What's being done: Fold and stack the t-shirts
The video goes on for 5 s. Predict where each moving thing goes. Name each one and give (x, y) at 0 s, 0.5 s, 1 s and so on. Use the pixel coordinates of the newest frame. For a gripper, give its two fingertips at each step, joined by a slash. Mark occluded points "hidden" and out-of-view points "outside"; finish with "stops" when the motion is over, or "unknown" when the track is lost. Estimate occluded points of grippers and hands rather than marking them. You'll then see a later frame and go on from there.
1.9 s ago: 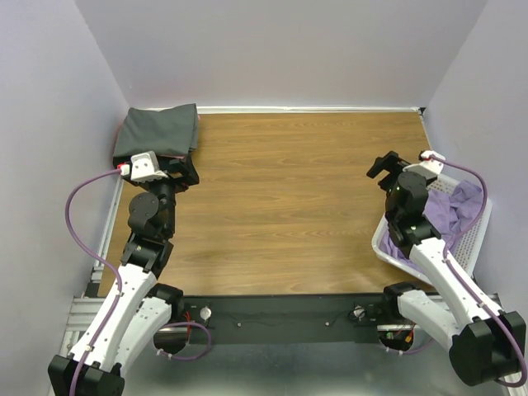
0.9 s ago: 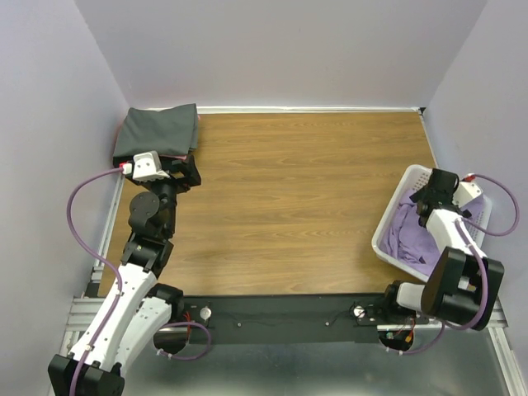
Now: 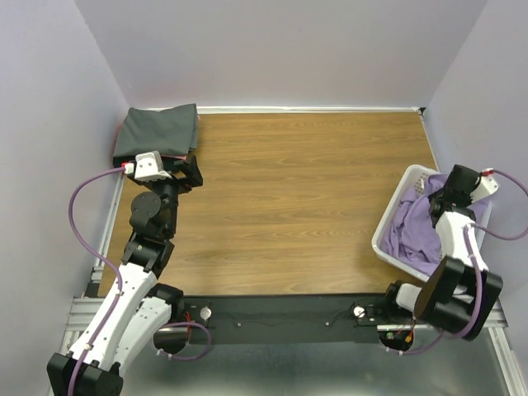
purple t-shirt: (429, 224) (432, 190) (374, 144) (314, 133) (305, 166) (314, 185) (314, 185) (314, 185) (314, 185) (314, 185) (305, 190)
robot's left gripper: (163, 160)/(193, 155) (165, 160)/(195, 155) (168, 160)/(197, 156) (168, 160)/(197, 156) (177, 161)/(204, 159) (210, 157)/(234, 158) (224, 150)/(245, 151) (230, 157)/(245, 157) (233, 163)/(247, 164) (243, 165)/(243, 165) (229, 145)/(229, 145)
robot's right gripper: (441, 200)/(441, 200) (458, 130)/(458, 130) (404, 84)/(404, 84) (304, 78)/(304, 78) (328, 152)/(355, 158) (314, 149)/(339, 153) (299, 152)/(318, 153) (298, 155)/(317, 156) (301, 161)/(319, 162) (310, 161)/(318, 162) (323, 156)/(323, 156)

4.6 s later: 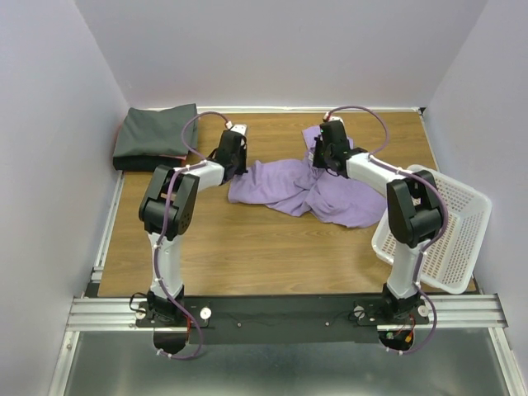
purple t-shirt: (314, 185) (303, 191) (292, 197) (283, 202) (285, 203) (285, 203) (285, 203) (285, 203) (282, 205) (279, 207) (279, 209)
robot's left gripper: (242, 166)/(242, 166) (224, 139)/(224, 139) (181, 156)/(181, 156) (182, 168)/(182, 168) (189, 170)/(189, 170) (190, 169)/(190, 169) (189, 169)/(189, 169) (189, 168)/(189, 168) (191, 168)/(191, 168) stops
robot's right gripper: (316, 161)/(316, 161) (328, 154)/(328, 154) (373, 156)/(373, 156) (354, 143)/(378, 151) (323, 158)/(341, 161) (329, 158)/(344, 161) (327, 161)/(327, 161) (332, 168)/(332, 168) (296, 201)/(296, 201) (302, 186)/(311, 184) (310, 205)/(320, 205)

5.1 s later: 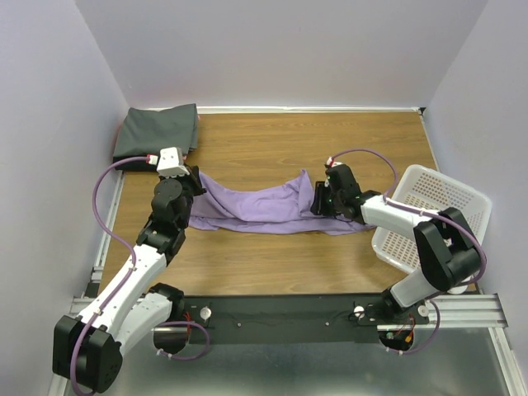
purple t-shirt: (279, 209) (278, 208) (278, 208) (277, 208) (277, 208) (277, 208) (278, 208) (278, 208) (279, 208) (283, 203) (279, 191)
robot's left gripper: (196, 166)/(196, 166) (196, 165)/(196, 165) (195, 165)/(195, 165) (192, 165)/(192, 165) (191, 166)/(191, 166) (191, 166)/(191, 166) (193, 166)/(193, 166) (194, 166)/(194, 166) (195, 166)/(195, 166) (194, 166)/(194, 166) (178, 158)/(178, 158)
robot's right gripper: (311, 209)/(321, 209) (312, 206)/(322, 206) (317, 206)/(317, 206) (318, 179)/(318, 179) (323, 184)/(325, 184) (318, 191)/(333, 193) (317, 196)/(331, 198) (317, 198)/(329, 199) (317, 203)/(323, 204) (322, 192)/(322, 192) (346, 138)/(346, 138)

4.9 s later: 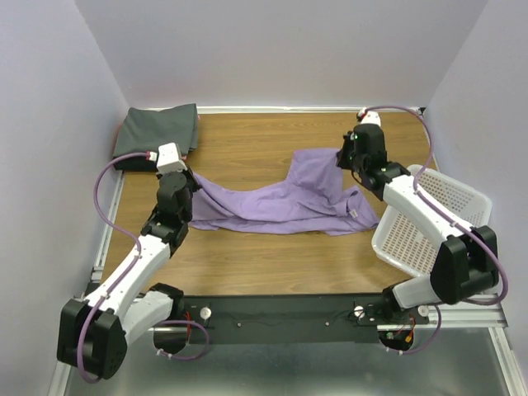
purple t-shirt: (285, 200) (268, 169) (278, 161) (284, 196) (278, 173) (273, 151) (282, 201) (277, 215) (286, 203) (293, 196) (293, 196)
robot's left gripper: (186, 165)/(186, 165) (148, 118)/(148, 118) (67, 136)/(67, 136) (85, 117)/(85, 117) (125, 104)/(125, 104) (67, 123)/(67, 123) (29, 157)/(29, 157) (128, 95)/(128, 95) (176, 83)/(204, 82) (201, 100)/(229, 102) (210, 151)/(234, 151)
robot's right gripper: (339, 155)/(339, 155) (371, 95)/(371, 95) (487, 75)/(487, 75) (482, 68)/(482, 68) (410, 67)/(410, 67) (478, 58)/(478, 58) outside (437, 58)/(437, 58) (374, 71)/(401, 78) (361, 102)/(386, 108) (335, 150)/(357, 157)

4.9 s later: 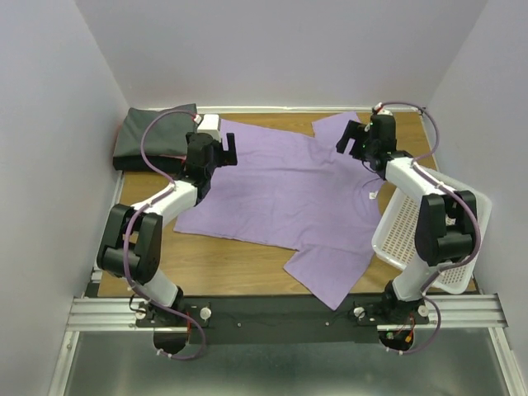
purple t-shirt: (293, 196) (293, 196) (294, 193) (295, 191) (295, 191) (294, 189) stops
robot's left gripper: (208, 147)/(233, 148) (214, 167)/(237, 166) (215, 175)/(237, 175) (219, 183)/(242, 184) (219, 190)/(242, 191) (221, 184)/(244, 185) (218, 179)/(241, 180) (190, 178)/(216, 172) (179, 211)/(200, 197) (172, 227)/(187, 214) (171, 226)/(183, 216)
robot's right gripper: (338, 145)/(361, 152) (333, 163)/(355, 171) (331, 161)/(352, 169) (331, 155)/(353, 163) (334, 166)/(356, 174) (321, 175)/(344, 181) (317, 167)/(339, 172) (316, 169)/(338, 173) (316, 177)/(339, 182) (321, 177)/(343, 182) (321, 177)/(343, 182)

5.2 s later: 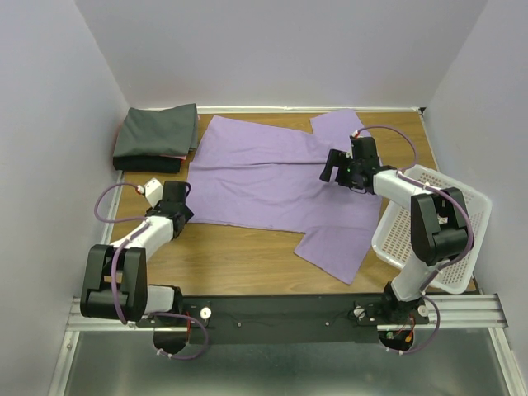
robot's left gripper: (172, 223)/(183, 215) (182, 216)/(182, 216) (187, 206)/(187, 206) (186, 192)/(186, 192) (187, 191)/(187, 191) (183, 185)/(183, 185) (176, 178)/(176, 178) stops
robot's right gripper: (321, 177)/(343, 182) (321, 177)/(343, 182) (322, 178)/(345, 183) (310, 184)/(334, 188) (312, 201)/(337, 204) (312, 218)/(337, 220) (304, 217)/(329, 218) (316, 229)/(342, 233) (329, 263)/(354, 269) (337, 275)/(355, 279) (334, 276)/(343, 278)

